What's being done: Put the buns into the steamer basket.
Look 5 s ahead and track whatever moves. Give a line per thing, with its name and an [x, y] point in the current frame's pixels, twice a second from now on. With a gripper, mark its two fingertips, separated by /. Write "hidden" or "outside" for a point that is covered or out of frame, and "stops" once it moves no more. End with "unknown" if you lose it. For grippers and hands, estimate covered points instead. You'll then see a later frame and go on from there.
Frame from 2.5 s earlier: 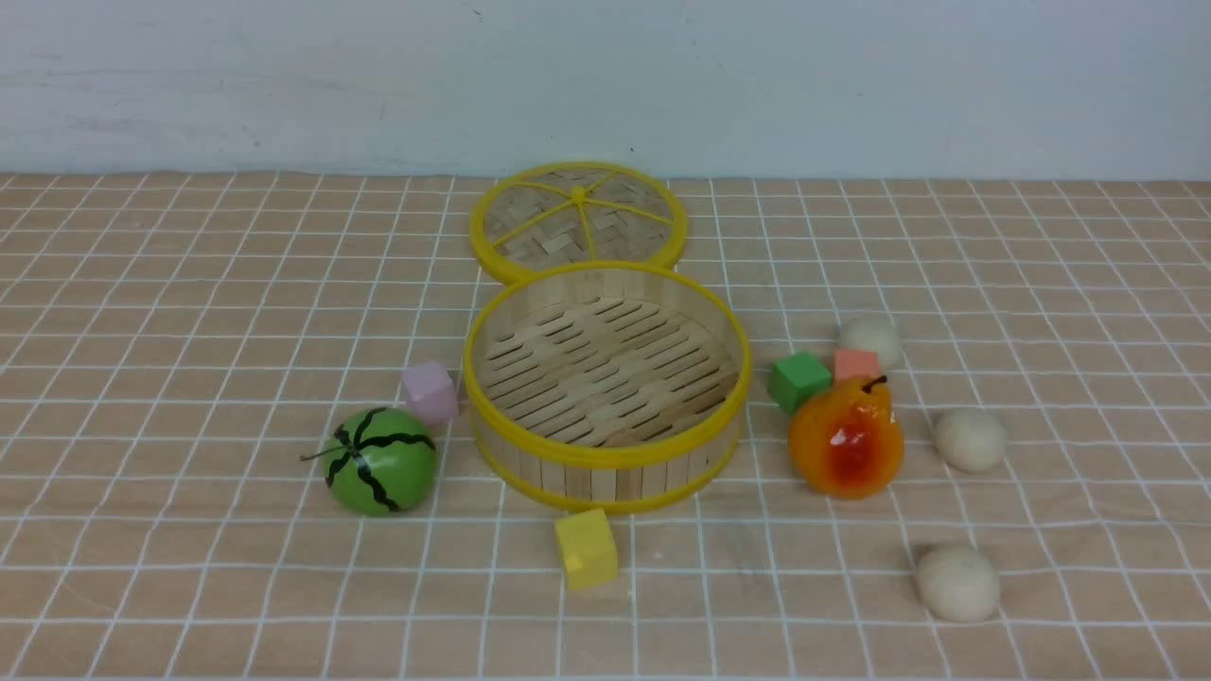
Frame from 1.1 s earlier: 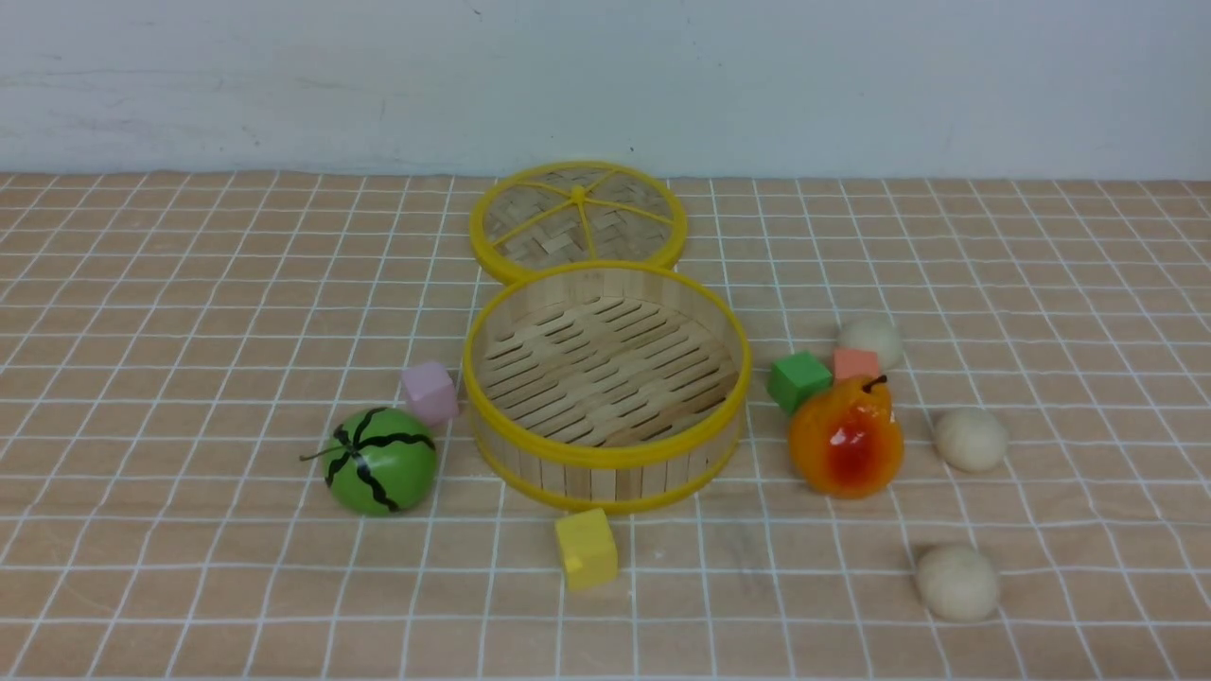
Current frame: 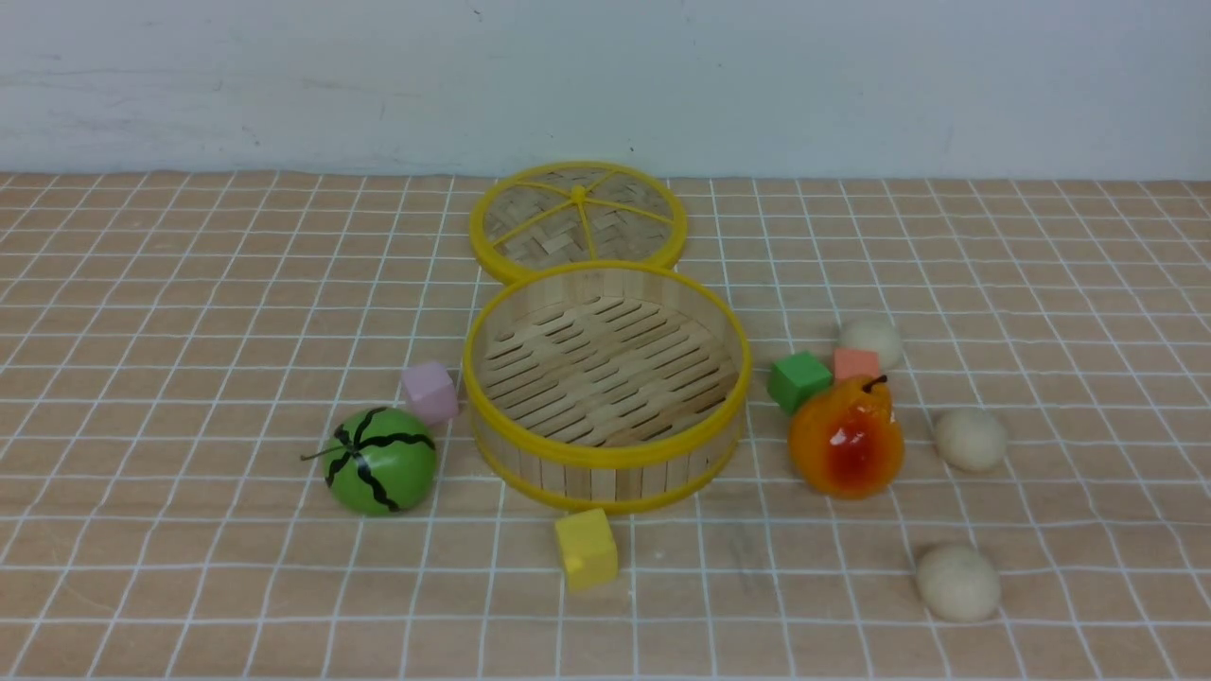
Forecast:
white round bun: [957, 583] [957, 583] [957, 583] [959, 584] [870, 543] [721, 473] [571, 403] [558, 399] stops
white round bun: [971, 439] [971, 439] [971, 439] [971, 439] [971, 439] [971, 439] [971, 439] [971, 439] [971, 439] [938, 421] [774, 332]
robot's right gripper: outside [1082, 451]/[1122, 449] [933, 544]/[969, 541] [934, 575]/[966, 572] [926, 502]/[929, 502] [617, 355]/[620, 355] [563, 395]/[577, 392] [684, 289]/[741, 275] [959, 376]/[1004, 372] [950, 437]/[982, 432] [956, 359]/[959, 358]

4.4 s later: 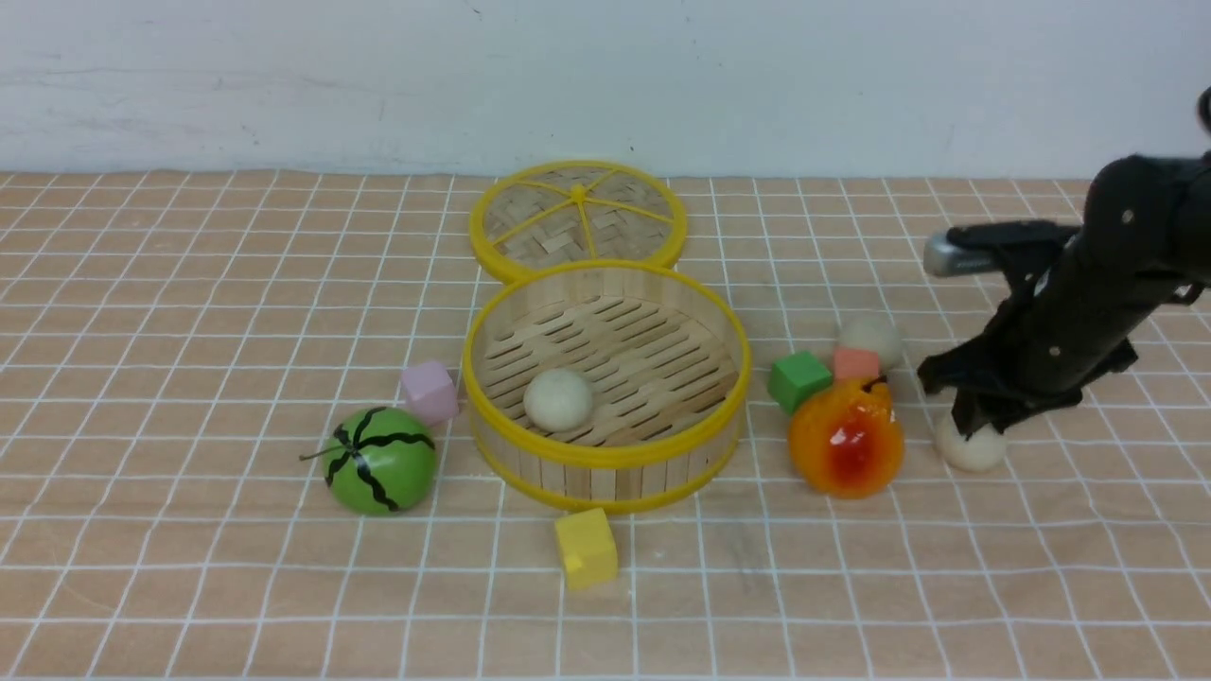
white round bun: [971, 439] [807, 350] [643, 261] [604, 317] [599, 336] [595, 354] stops
white round bun: [870, 342] [870, 342] [870, 342] [871, 342] [872, 342] [872, 342] [842, 319] [722, 291] [657, 369] stops
robot's right gripper: [954, 421]/[987, 416] [965, 398]/[967, 397] [654, 248]/[656, 248] [594, 352]/[627, 339] [745, 230]/[796, 214] [854, 307]/[891, 305] [866, 281]/[869, 282] [696, 283]/[699, 283] [633, 345]/[674, 334] [845, 130]/[911, 112] outside

